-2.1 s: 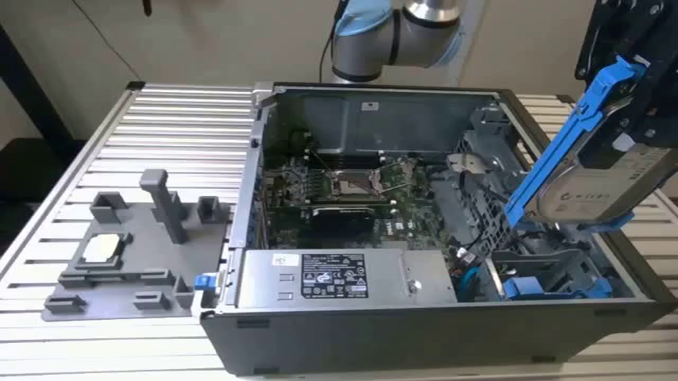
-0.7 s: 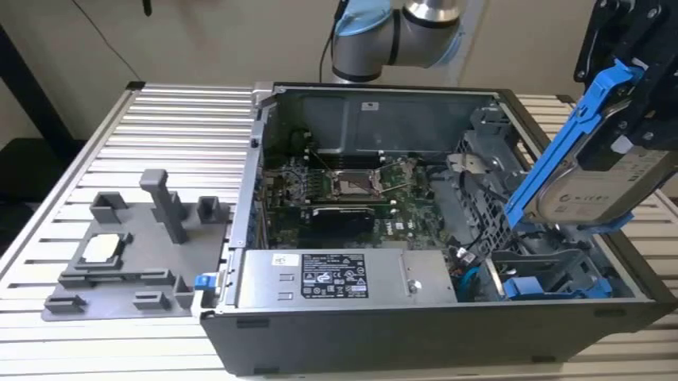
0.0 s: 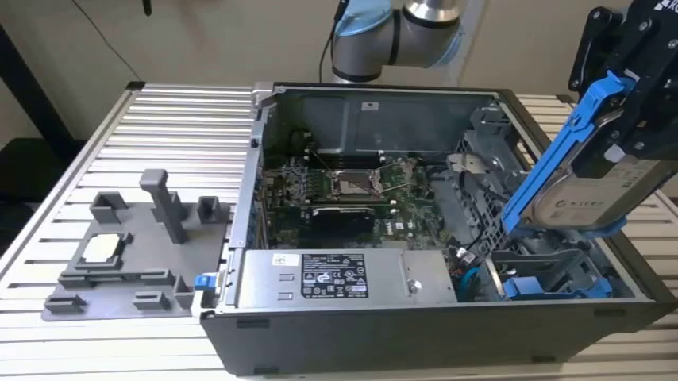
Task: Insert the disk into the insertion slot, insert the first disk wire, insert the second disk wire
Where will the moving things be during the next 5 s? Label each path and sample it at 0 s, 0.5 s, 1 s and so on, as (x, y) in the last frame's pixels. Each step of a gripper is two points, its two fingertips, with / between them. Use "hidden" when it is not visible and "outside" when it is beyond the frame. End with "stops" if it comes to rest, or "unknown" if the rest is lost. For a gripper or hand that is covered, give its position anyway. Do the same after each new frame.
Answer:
hard disk in blue caddy: (606, 165) (598, 175) (593, 182) (589, 188) (587, 192) (586, 195) (584, 198) (583, 203) (581, 207) (579, 211) (577, 215)
gripper: (569, 157)/(584, 176) (564, 164)/(578, 184) (559, 171)/(573, 191) (556, 177)/(570, 197) (555, 181)/(569, 201) (555, 182)/(568, 202) (554, 186)/(567, 206) (552, 192)/(566, 212) (552, 196)/(565, 215) (550, 200)/(563, 219) (548, 203)/(561, 223)

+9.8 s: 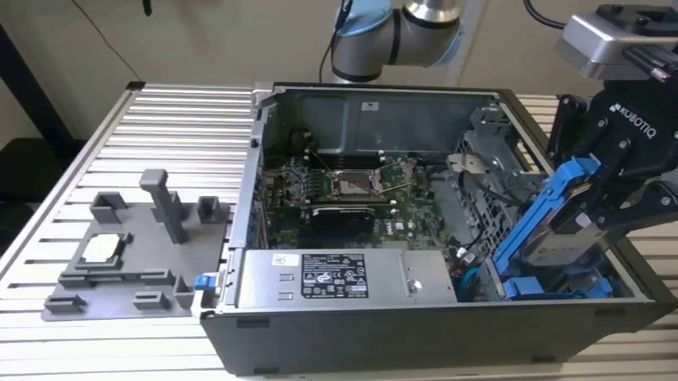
hard disk in blue caddy: (576, 222) (577, 222) (577, 221) (576, 223) (575, 226) (573, 228) (572, 231) (570, 234) (567, 235) (564, 237) (561, 240)
gripper: (549, 212)/(562, 232) (547, 214)/(560, 233) (549, 211)/(561, 231) (550, 212)/(562, 232) (550, 215)/(563, 235) (549, 218)/(562, 238) (546, 222)/(558, 242) (541, 222)/(553, 241) (537, 224)/(548, 243) stops

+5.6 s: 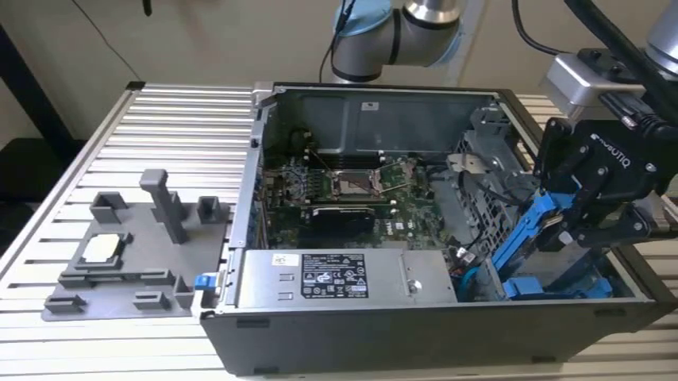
hard disk in blue caddy: (557, 244) (528, 286) stops
gripper: (534, 226)/(546, 246) (532, 220)/(550, 251) (533, 219)/(551, 250) (533, 219)/(551, 249) (534, 218)/(552, 249) (536, 217)/(554, 248) (542, 216)/(561, 247) (555, 216)/(574, 247) (569, 216)/(589, 247) (580, 217)/(601, 247) (585, 217)/(608, 247)

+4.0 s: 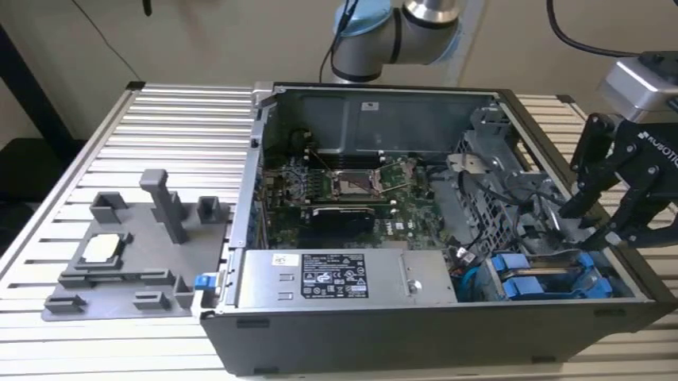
gripper: (569, 216)/(589, 247) (580, 217)/(601, 247) (585, 217)/(608, 247) (586, 217)/(609, 247) (587, 217)/(609, 247) (587, 216)/(610, 246) (585, 216)/(608, 245) (586, 216)/(610, 245) (586, 212)/(609, 240) (582, 204)/(604, 231) (580, 205)/(603, 232)

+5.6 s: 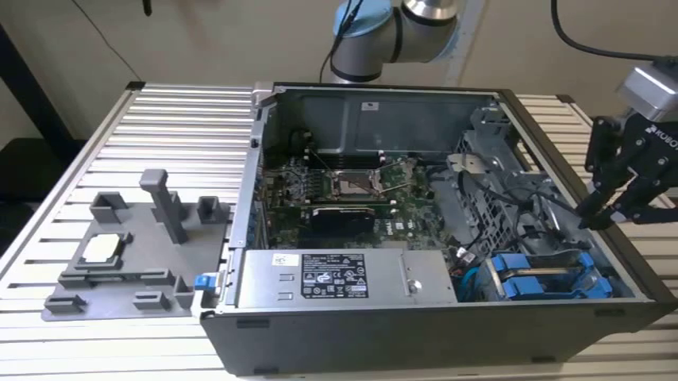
gripper: (583, 210)/(598, 228) (587, 216)/(593, 223) (578, 217)/(583, 224) (566, 220)/(571, 227) (558, 225)/(563, 232) (554, 230)/(559, 238) (557, 232)/(562, 239) (556, 235)/(561, 242) (555, 236)/(560, 243) (554, 239)/(559, 246) (555, 244)/(560, 251)

